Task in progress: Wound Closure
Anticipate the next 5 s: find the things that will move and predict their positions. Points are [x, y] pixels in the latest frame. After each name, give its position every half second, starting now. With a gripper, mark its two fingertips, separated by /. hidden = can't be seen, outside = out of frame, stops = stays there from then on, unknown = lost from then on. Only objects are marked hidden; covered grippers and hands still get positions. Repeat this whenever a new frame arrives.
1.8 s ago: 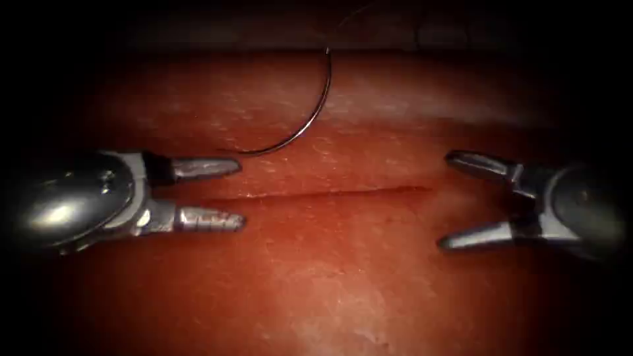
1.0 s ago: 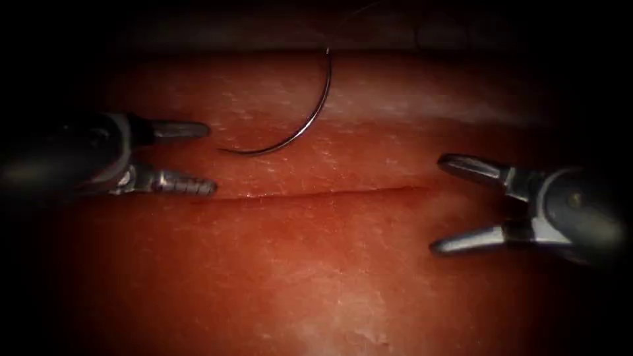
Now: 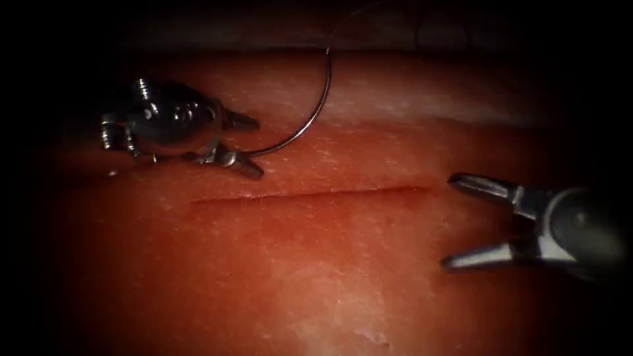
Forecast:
curved suture needle: [301, 127] [306, 130] [306, 130] [306, 130] [302, 127] [296, 123] [290, 132] [296, 137] [308, 135] [321, 133] [354, 167]
left gripper: [259, 126]/[263, 175] [253, 157]/[253, 173] [259, 155]/[257, 166] [264, 136]/[269, 167] [262, 137]/[267, 166] [254, 150]/[256, 164] [249, 163]/[252, 180] [252, 174]/[256, 193] [261, 174]/[265, 194] [252, 155]/[265, 205] [245, 130]/[266, 197]
right gripper: [448, 180]/[441, 263] [445, 179]/[437, 261] [410, 150]/[375, 223] [413, 150]/[377, 223] [414, 149]/[378, 222] [414, 149]/[379, 222] [393, 111]/[334, 159] [365, 84]/[292, 115] [337, 77]/[292, 91] [346, 72]/[317, 78] [366, 99]/[350, 114]

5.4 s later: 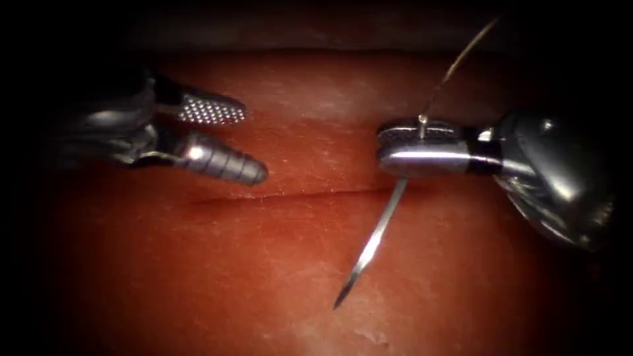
curved suture needle: [386, 209] [358, 187] [341, 183] [322, 196] [316, 199] [310, 197] [307, 177] [310, 174] [322, 181] [329, 167] [331, 142]
left gripper: [245, 113]/[267, 176] [293, 153]/[318, 206] [320, 177]/[339, 220] [326, 199]/[326, 216] [340, 191]/[344, 213] [335, 198]/[335, 208] [333, 174]/[333, 182] [338, 169]/[338, 179] [346, 165]/[347, 181] [310, 154]/[313, 187] [250, 169]/[252, 224]
right gripper: [378, 134]/[378, 158] [356, 106]/[358, 133] [341, 99]/[344, 127] [323, 109]/[326, 140] [317, 111]/[319, 144] [317, 95]/[317, 157] [331, 61]/[312, 149] [314, 71]/[293, 126] [306, 91]/[296, 120] [316, 81]/[307, 109] [315, 65]/[307, 88]

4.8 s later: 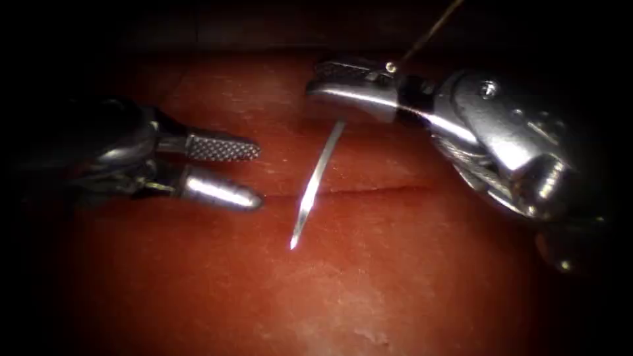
curved suture needle: [328, 150] [337, 126] [291, 113] [276, 118] [260, 124] [245, 130] [243, 132] [238, 144] [233, 185] [257, 198] [261, 204]
left gripper: [260, 150]/[263, 202] [229, 206]/[229, 267] [238, 212]/[240, 271] [248, 216]/[251, 273] [257, 220]/[261, 274] [266, 224]/[271, 276] [265, 224]/[270, 276] [261, 225]/[267, 277] [256, 227]/[261, 279] [251, 228]/[256, 280] [250, 229]/[255, 281]
right gripper: [315, 68]/[306, 93] [315, 59]/[310, 79] [260, 44]/[257, 63] [244, 55]/[241, 76] [228, 66]/[225, 88] [212, 77]/[210, 101] [208, 80]/[207, 104] [203, 100]/[204, 124] [199, 147]/[201, 169] [224, 166]/[226, 187] [228, 173]/[230, 194]

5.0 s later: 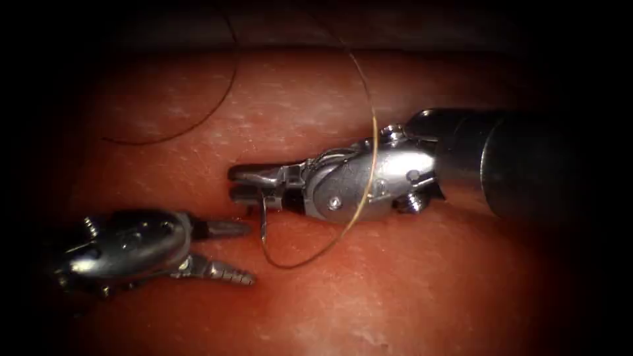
curved suture needle: [261, 204] [244, 230] [245, 211] [245, 191] [245, 181] [244, 177] [244, 176] [246, 187] [248, 198] [248, 223] [249, 205]
left gripper: [250, 229]/[255, 281] [250, 230]/[256, 284] [251, 232]/[255, 285] [251, 233]/[255, 286] [252, 238]/[255, 290] [253, 245]/[257, 295] [254, 252]/[258, 299] [250, 254]/[257, 300] [247, 256]/[255, 302] [246, 255]/[254, 300] [247, 257]/[247, 308]
right gripper: [228, 173]/[230, 194] [210, 198]/[210, 224] [210, 176]/[210, 201] [211, 153]/[210, 177] [211, 139]/[209, 161] [210, 131]/[207, 151] [210, 127]/[206, 145] [214, 139]/[210, 155] [219, 150]/[214, 166] [215, 185]/[213, 200] [238, 156]/[226, 196]

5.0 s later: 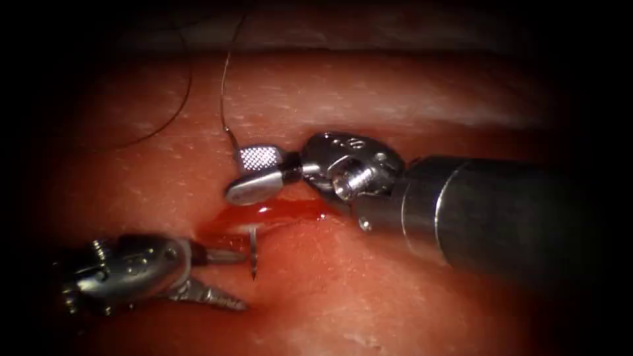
curved suture needle: [249, 205] [248, 191] [249, 185] [246, 181] [239, 177] [240, 206] [243, 243] [227, 175] [213, 113] [228, 149] [250, 164]
left gripper: [247, 257]/[247, 308] [223, 245]/[216, 301] [257, 224]/[246, 278] [267, 216]/[259, 260] [273, 221]/[273, 238] [270, 235]/[272, 253] [260, 275]/[259, 293] [228, 217]/[226, 241] [215, 172]/[215, 198] [237, 216]/[236, 239] [262, 236]/[261, 257]
right gripper: [238, 156]/[226, 196] [266, 143]/[260, 179] [267, 144]/[261, 181] [269, 141]/[263, 179] [269, 142]/[262, 179] [269, 143]/[262, 179] [269, 144]/[262, 180] [267, 147]/[261, 182] [281, 138]/[275, 173] [292, 125]/[285, 157] [269, 128]/[258, 154]

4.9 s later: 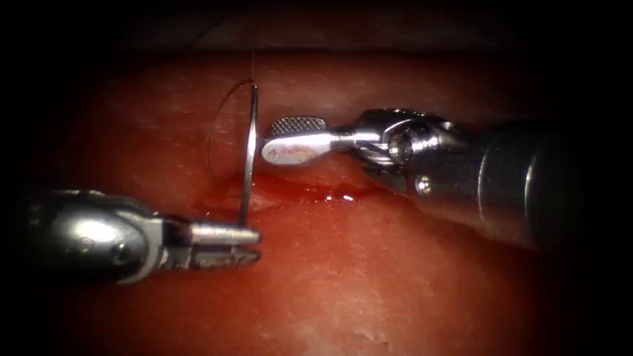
curved suture needle: [249, 164] [255, 163] [256, 162] [272, 164] [275, 178] [280, 180] [284, 182] [288, 182] [287, 173] [283, 165] [271, 160]
left gripper: [261, 236]/[260, 257] [268, 233]/[267, 254] [271, 231]/[270, 252] [268, 199]/[270, 260] [251, 188]/[249, 267] [255, 197]/[253, 253] [258, 205]/[256, 239] [259, 213]/[257, 228] [246, 218]/[244, 228] [235, 223]/[233, 230] [231, 229]/[228, 236]
right gripper: [271, 127]/[261, 152] [260, 134]/[247, 160] [240, 142]/[230, 154] [254, 127]/[249, 135] [253, 128]/[251, 143] [256, 125]/[254, 141] [259, 122]/[257, 138] [262, 118]/[259, 134] [264, 108]/[261, 125] [263, 100]/[260, 116] [252, 98]/[248, 113]

